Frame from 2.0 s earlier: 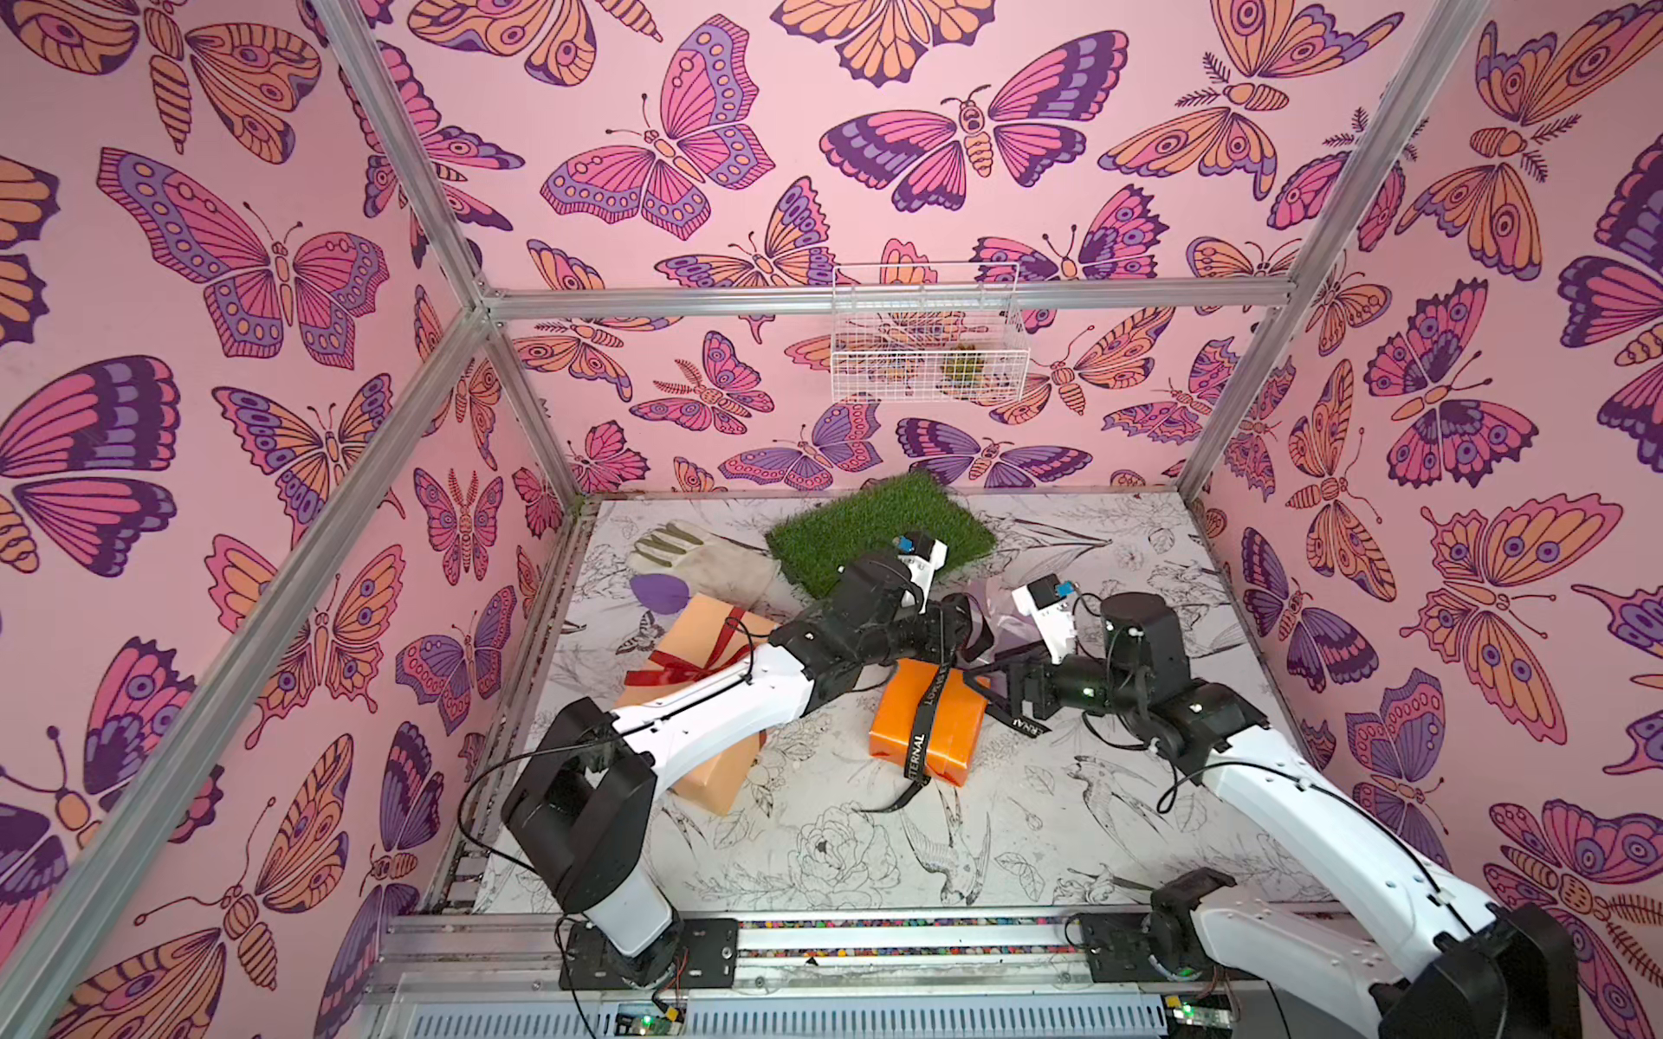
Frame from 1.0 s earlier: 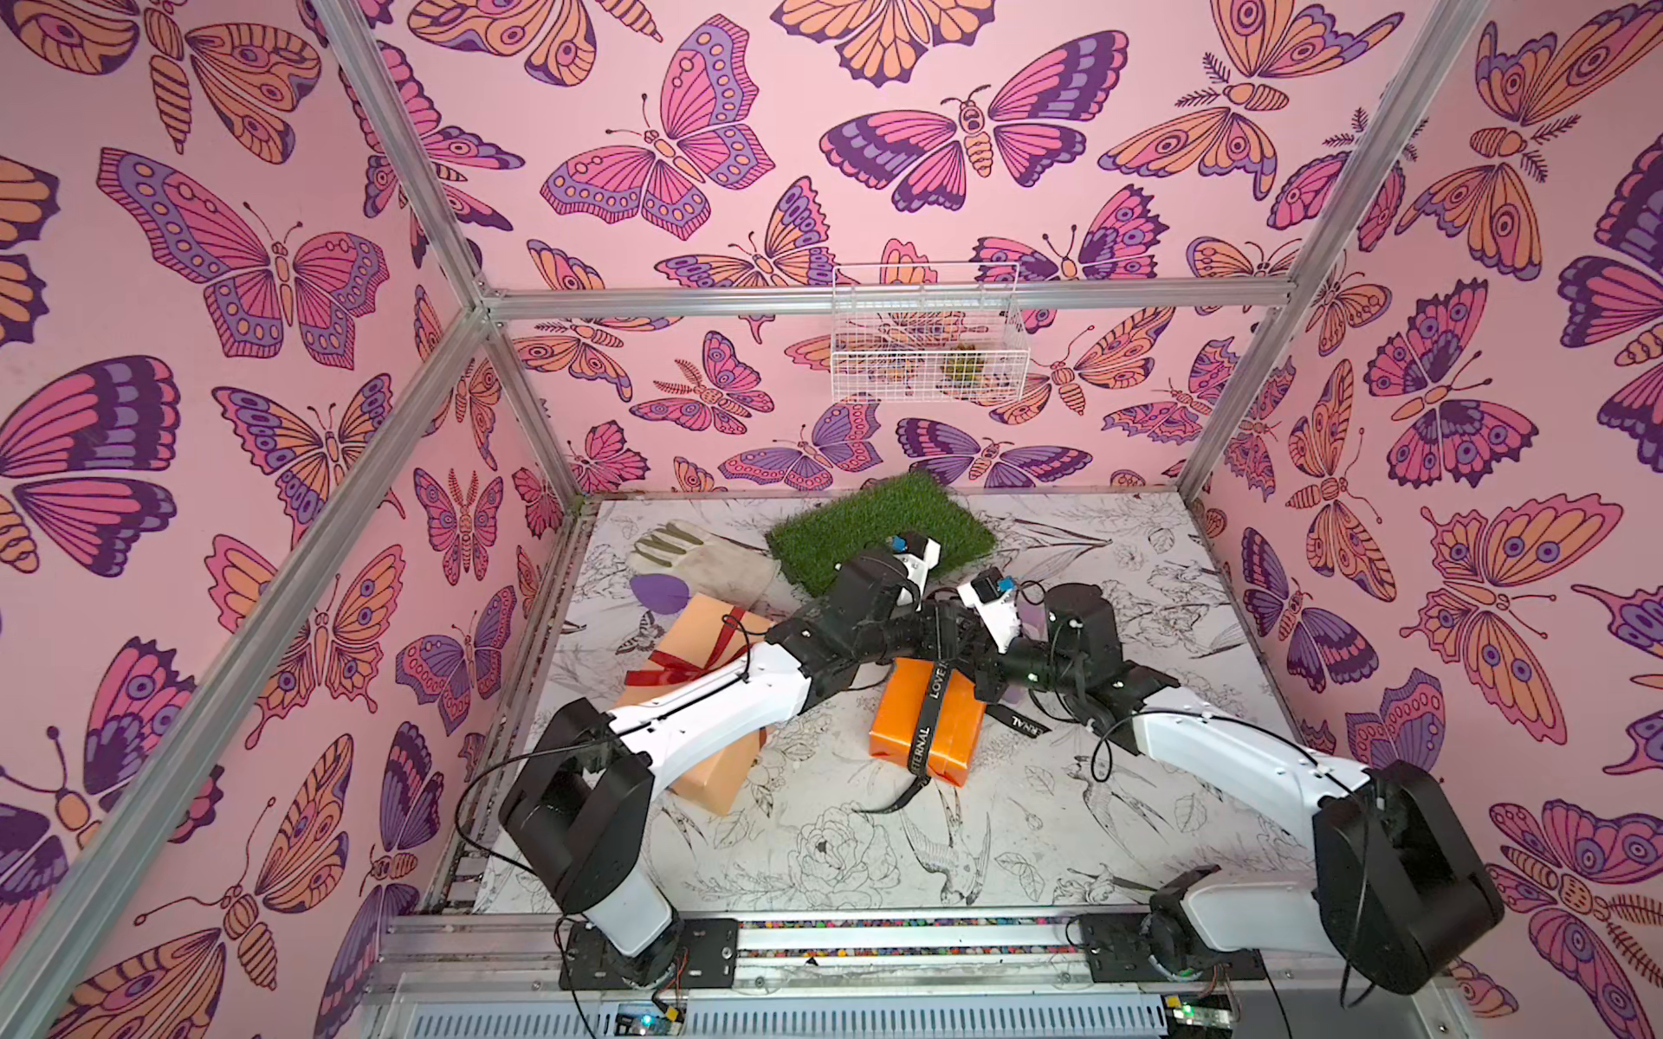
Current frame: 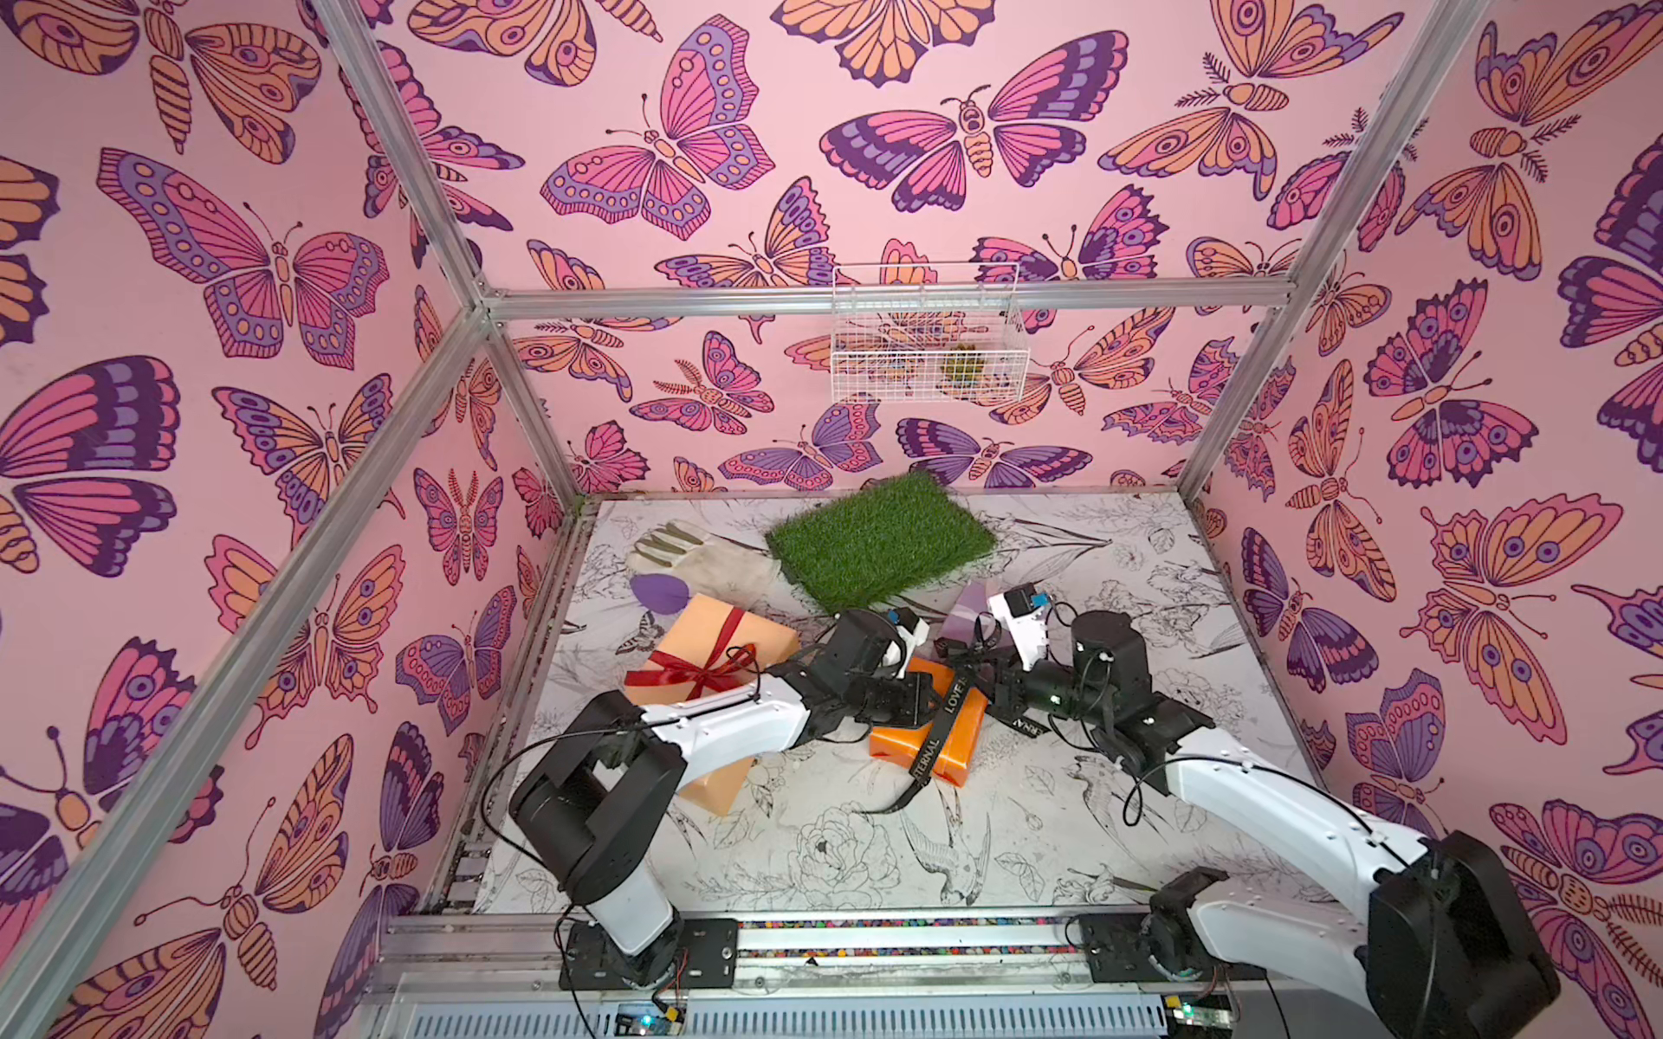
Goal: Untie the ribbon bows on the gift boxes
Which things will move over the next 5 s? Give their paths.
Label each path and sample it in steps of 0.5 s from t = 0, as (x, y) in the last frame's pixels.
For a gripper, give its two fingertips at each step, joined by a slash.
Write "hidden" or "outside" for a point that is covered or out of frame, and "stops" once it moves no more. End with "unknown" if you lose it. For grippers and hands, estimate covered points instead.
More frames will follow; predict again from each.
orange gift box: (928, 720) (930, 725) (928, 722) (920, 717) (918, 717) (917, 717) (917, 717) (917, 717) (915, 715) (850, 664) (829, 644)
black ribbon: (946, 714) (951, 717) (974, 668) (1019, 623) (1149, 610) (1208, 617) (1162, 652) (1126, 681) stops
left gripper: (938, 694)/(935, 704) (954, 699)/(951, 709) (951, 699)/(948, 709) (946, 699)/(943, 709) (944, 699)/(942, 709) (935, 692)/(932, 704) (914, 676)/(909, 693) (885, 656)/(880, 678) (827, 625)/(824, 652) (793, 616)/(790, 649) (838, 644)/(832, 675)
right gripper: (956, 660)/(959, 670) (969, 660)/(972, 670) (1000, 597)/(1000, 610) (1076, 538)/(1073, 551) (1202, 517)/(1198, 530) (1240, 529)/(1237, 544) (1145, 592)/(1146, 613) (1048, 652)/(1053, 677) (946, 702)/(951, 725) (869, 649)/(874, 669) (892, 579)/(897, 600)

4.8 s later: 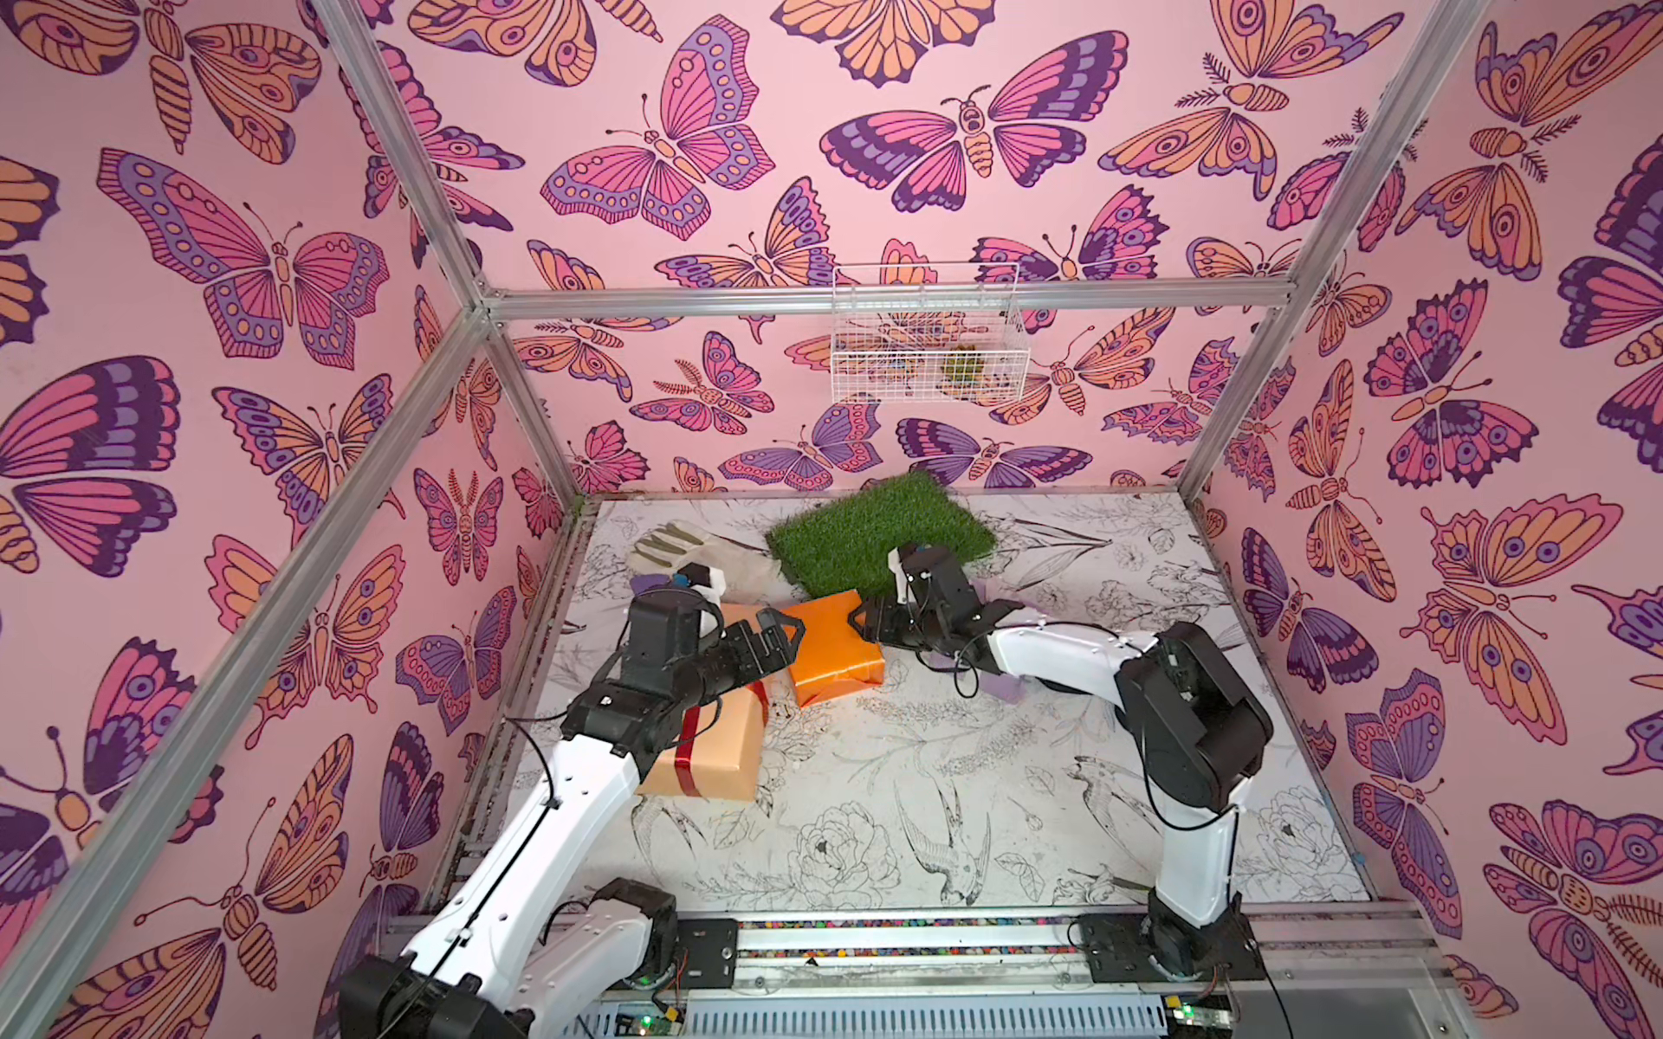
orange gift box: (829, 647) (829, 639) (821, 624) stops
lilac gift box: (990, 639) (990, 639) (975, 654) (947, 675) (933, 684) stops
white ribbon: (993, 626) (993, 626) (976, 643) (949, 667) (935, 676) stops
left gripper: (798, 621)/(793, 652) (899, 678)/(891, 709) (901, 648)/(902, 678) (911, 632)/(915, 659) (920, 647)/(918, 673) (920, 672)/(914, 697) (915, 694)/(909, 717) (935, 685)/(928, 710) (949, 680)/(942, 703) (943, 688)/(938, 699) (875, 675)/(872, 686)
right gripper: (850, 613)/(855, 634) (956, 527)/(959, 548) (977, 589)/(983, 611) (971, 661)/(971, 685) (975, 678)/(975, 700) (977, 669)/(980, 686) (964, 670)/(967, 683) (967, 680)/(970, 690) (969, 688)/(971, 696) (967, 688)/(969, 696) (1036, 681)/(1037, 690)

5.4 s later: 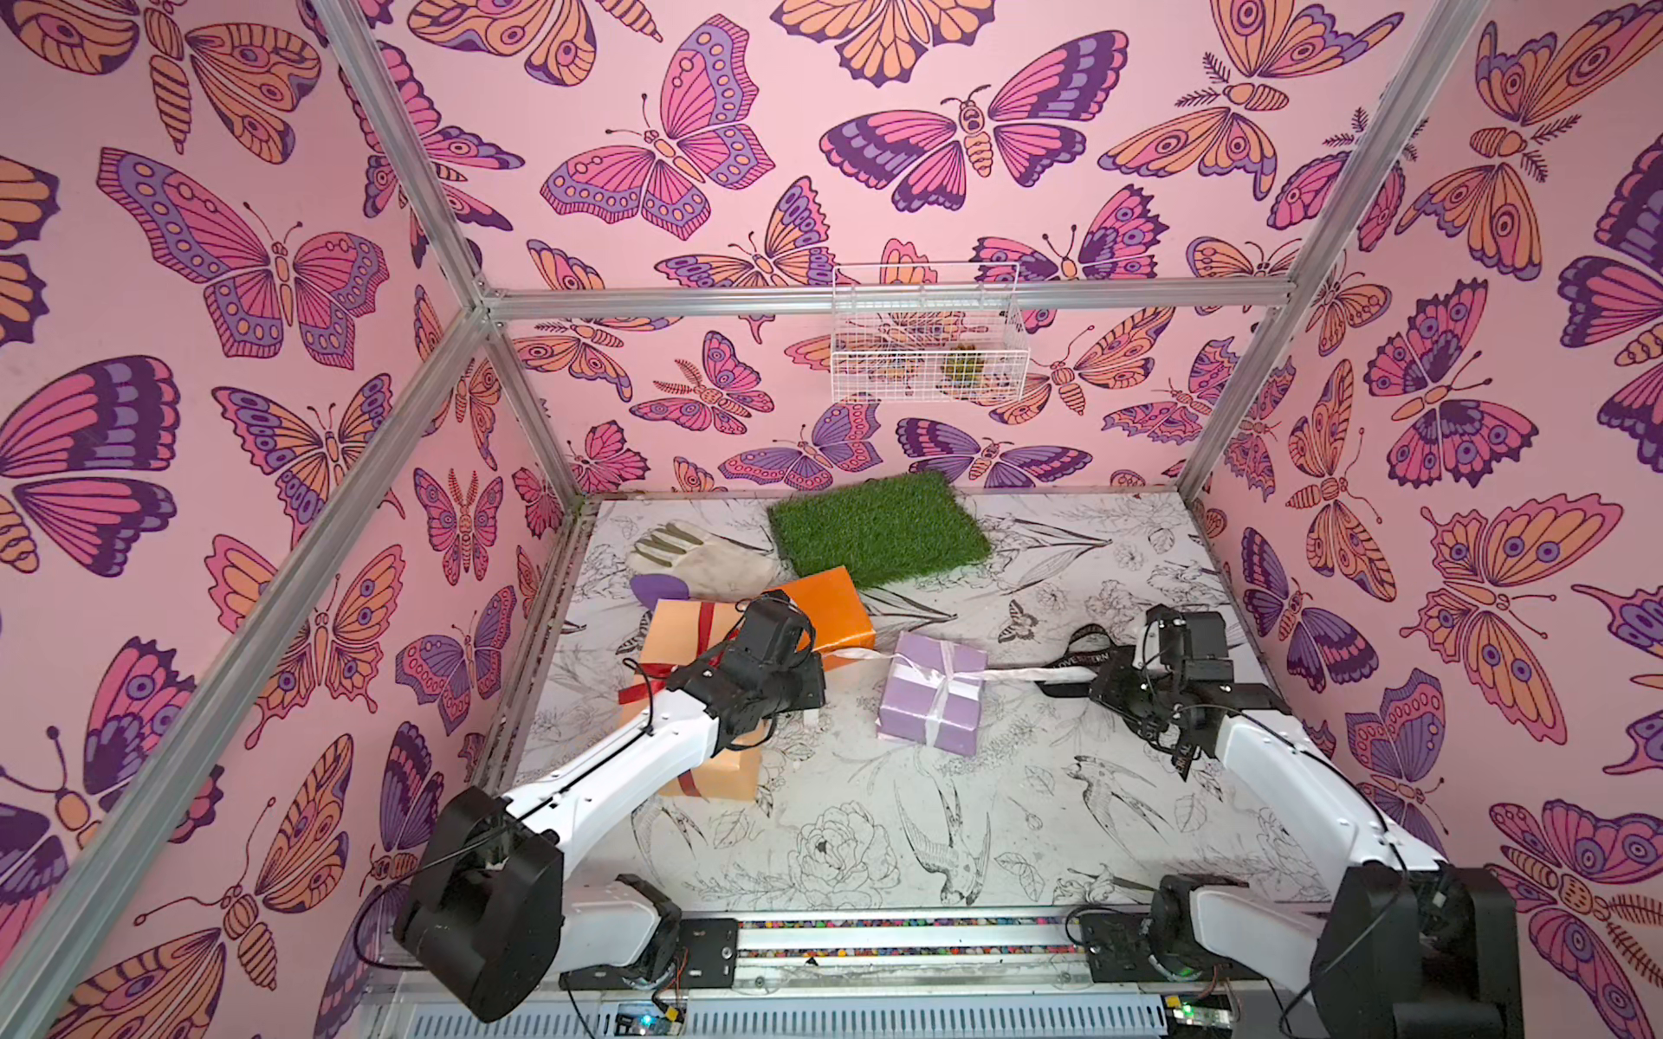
white ribbon: (946, 678) (941, 686) (943, 692) (936, 704) (938, 710) (947, 709) (948, 704) (935, 701) (935, 711) stops
left gripper: (821, 665)/(819, 675) (902, 686)/(897, 720) (941, 697)/(932, 731) (947, 669)/(937, 702) (946, 677)/(935, 708) (938, 708)/(927, 732) (925, 720)/(920, 730) (852, 753)/(844, 761) (905, 697)/(893, 730) (917, 691)/(907, 717) (917, 696)/(909, 712)
right gripper: (1091, 675)/(1091, 686) (1003, 623)/(1008, 647) (955, 623)/(959, 641) (962, 668)/(966, 683) (969, 677)/(973, 691) (955, 661)/(958, 675) (972, 665)/(974, 675) (1029, 681)/(1032, 691) (1008, 662)/(1012, 683) (1010, 677)/(1015, 697) (1021, 691)/(1026, 709)

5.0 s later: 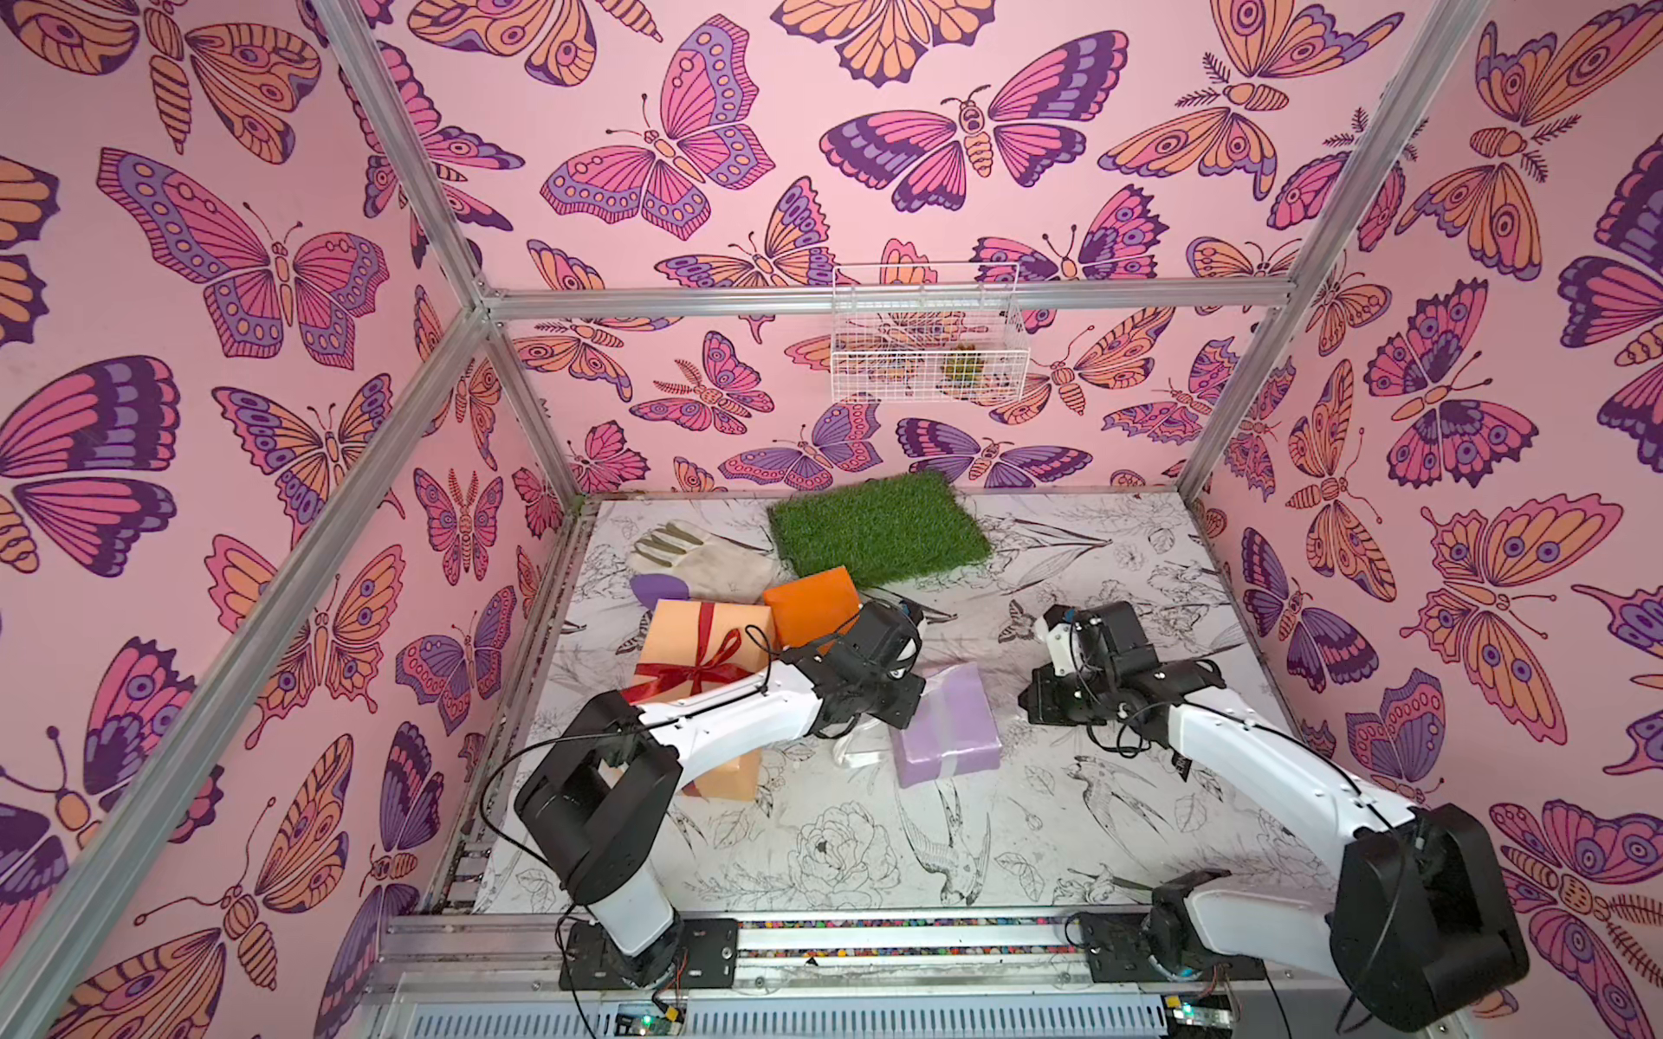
left gripper: (917, 696)/(909, 712) (834, 712)/(829, 727) (880, 695)/(877, 729) (919, 705)/(914, 727) (913, 718)/(908, 731) (904, 700)/(900, 712) (903, 684)/(900, 695) (916, 702)/(913, 712) (926, 698)/(923, 709) stops
right gripper: (1021, 691)/(1026, 709) (1042, 704)/(1047, 722) (981, 681)/(986, 704) (947, 693)/(955, 719) (920, 702)/(929, 727) (918, 704)/(924, 723) (917, 707)/(920, 720) (919, 702)/(922, 711) (934, 683)/(937, 690) (943, 655)/(944, 663) (943, 644)/(943, 652)

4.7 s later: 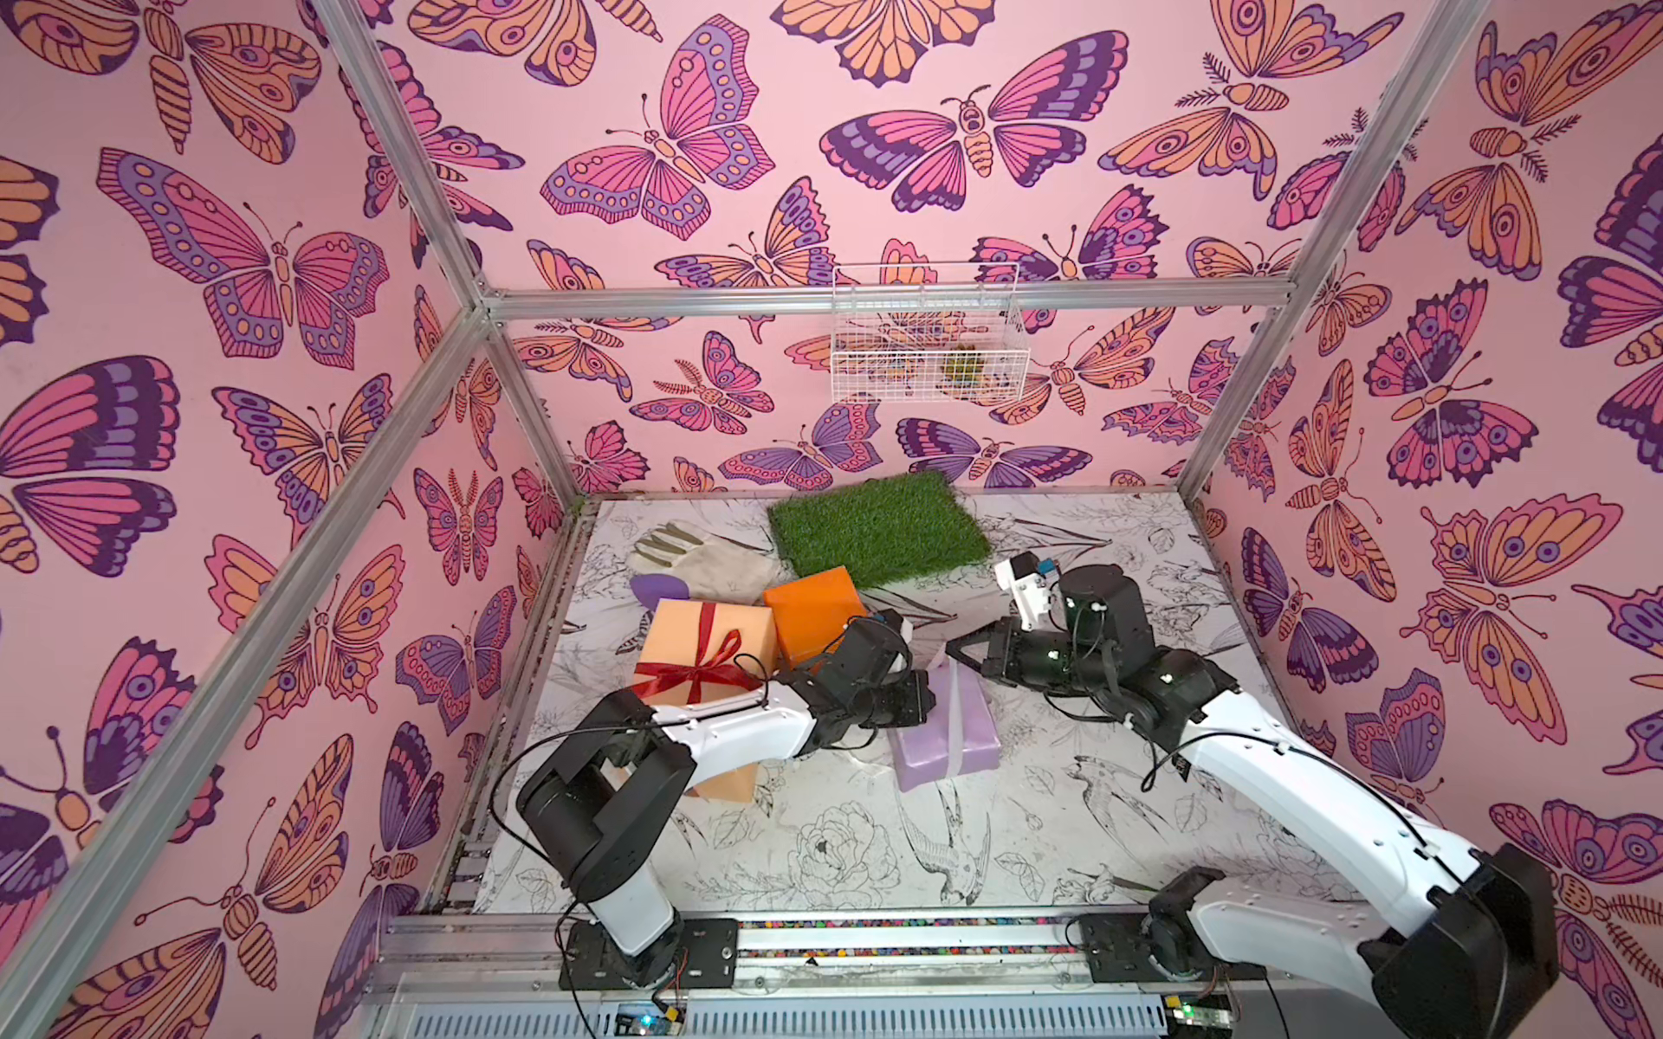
white ribbon: (948, 712) (948, 708) (948, 700) (967, 639) (963, 663) (955, 687) (945, 693) (944, 691) (950, 662) (943, 696) (939, 707)
left gripper: (935, 696)/(933, 707) (934, 702)/(932, 712) (944, 703)/(942, 714) (956, 704)/(954, 714) (927, 689)/(924, 703) (941, 668)/(921, 705) (953, 626)/(923, 673) (958, 613)/(935, 638) (951, 634)/(945, 644) (944, 614)/(942, 622) (945, 612)/(942, 620)
right gripper: (946, 644)/(946, 652) (944, 638)/(944, 646) (945, 622)/(947, 630) (987, 517)/(987, 525) (978, 537)/(978, 545) (959, 561)/(959, 569) (958, 582)/(958, 590) (962, 590)/(962, 597) (1003, 556)/(1003, 566) (984, 610)/(995, 635) (959, 632)/(954, 663)

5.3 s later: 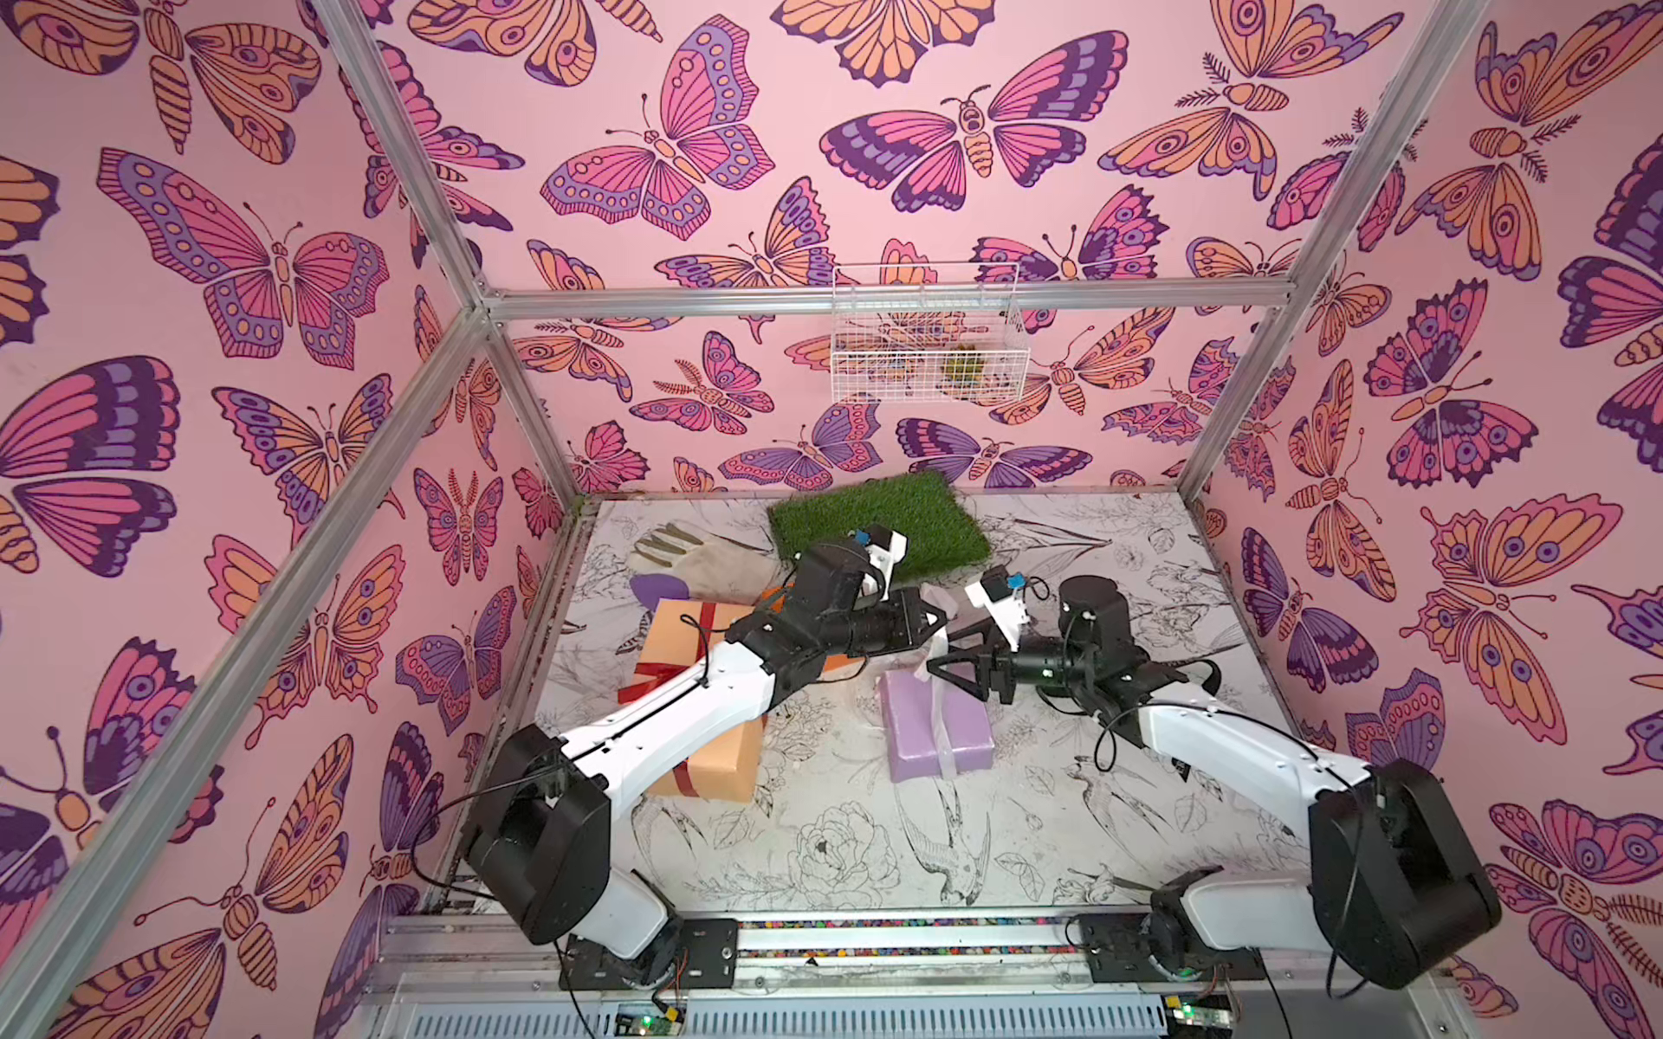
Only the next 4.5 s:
white ribbon: (938, 707) (938, 696) (940, 692) (946, 700) (956, 699) (964, 685) (983, 629) (1032, 588) (1070, 632) (1076, 681)
left gripper: (946, 616)/(943, 623) (948, 609)/(945, 618) (925, 614)/(917, 634) (904, 646)/(897, 671) (940, 686)/(938, 696) (960, 691)/(957, 702) (961, 687)/(959, 698) stops
right gripper: (946, 636)/(928, 670) (933, 641)/(918, 664) (920, 653)/(919, 662) (929, 652)/(929, 660) (937, 648)/(937, 656) (943, 633)/(943, 641) (984, 555)/(984, 563) (1064, 480)/(1064, 489) (1105, 532)/(1109, 548) (1076, 626)/(1091, 657)

